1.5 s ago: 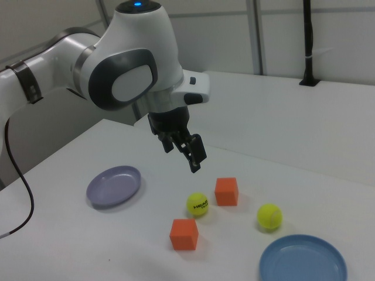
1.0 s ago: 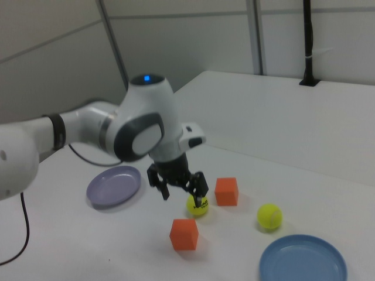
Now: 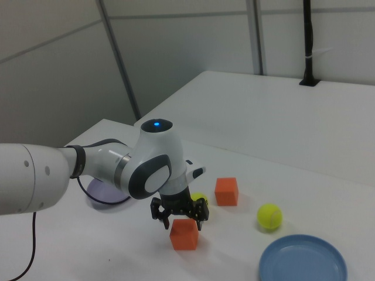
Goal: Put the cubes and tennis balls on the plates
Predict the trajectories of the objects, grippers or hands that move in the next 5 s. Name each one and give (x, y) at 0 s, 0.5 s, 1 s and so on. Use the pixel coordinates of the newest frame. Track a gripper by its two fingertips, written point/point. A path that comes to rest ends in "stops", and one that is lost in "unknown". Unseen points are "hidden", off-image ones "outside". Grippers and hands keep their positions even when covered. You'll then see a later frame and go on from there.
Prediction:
orange cube: (184, 234) (185, 233) (186, 233) (218, 238) (259, 245) (287, 251) (289, 254) (290, 256) stops
gripper: (199, 228)/(169, 227) (199, 233)/(169, 232) (196, 236)/(176, 235) (220, 208)/(199, 206) (284, 238)/(260, 229) (299, 256)/(276, 247) (305, 260)/(275, 248) (299, 217)/(263, 205) (257, 177)/(226, 172) (241, 178)/(212, 176) (240, 188)/(212, 187)

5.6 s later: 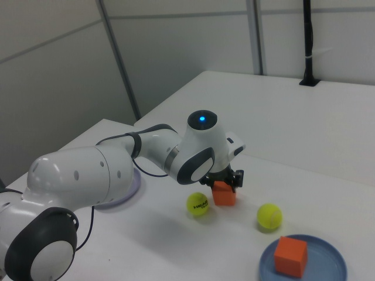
orange cube: (224, 191) (242, 192) (260, 192) (273, 208) (285, 227) (293, 240) stops
gripper: (234, 190)/(213, 189) (232, 175)/(215, 174) (264, 178)/(243, 173) (292, 224)/(270, 215) (302, 238)/(279, 228) (305, 244)/(282, 233) (314, 247)/(278, 228) (266, 176)/(232, 174) (282, 192)/(250, 196) (285, 201)/(252, 204) (284, 209)/(252, 213)

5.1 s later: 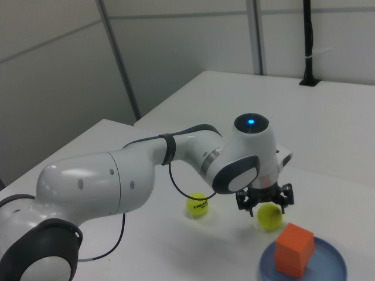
plain yellow tennis ball: (270, 217) (218, 196) (166, 175) (133, 168) (124, 179) (115, 191) stops
yellow tennis ball with logo: (197, 204) (197, 204) (197, 204) (197, 204) (197, 204) (197, 204) (197, 204) (197, 204) (197, 204) (187, 199) (164, 188)
gripper: (283, 211)/(252, 214) (275, 212)/(253, 215) (201, 155)/(180, 157) (129, 170)/(112, 171) (124, 178)/(107, 178) (123, 186)/(104, 186) (153, 166)/(131, 163) (198, 179)/(176, 172) (204, 196)/(182, 188) (205, 209)/(184, 200) (200, 205)/(183, 199)

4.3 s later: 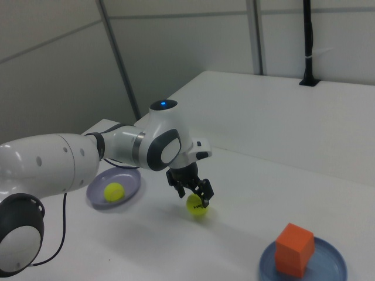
yellow tennis ball with logo: (197, 204) (174, 193) (150, 181) (131, 172) (129, 173) (126, 173) (118, 171) (120, 170) stops
gripper: (205, 204)/(183, 196) (203, 212)/(187, 205) (173, 179)/(156, 174) (136, 177)/(119, 175) (134, 180)/(118, 179) (135, 177)/(111, 176) (172, 163)/(150, 156) (191, 167)/(170, 156) (186, 164)/(165, 152) (186, 165)/(165, 153) unknown

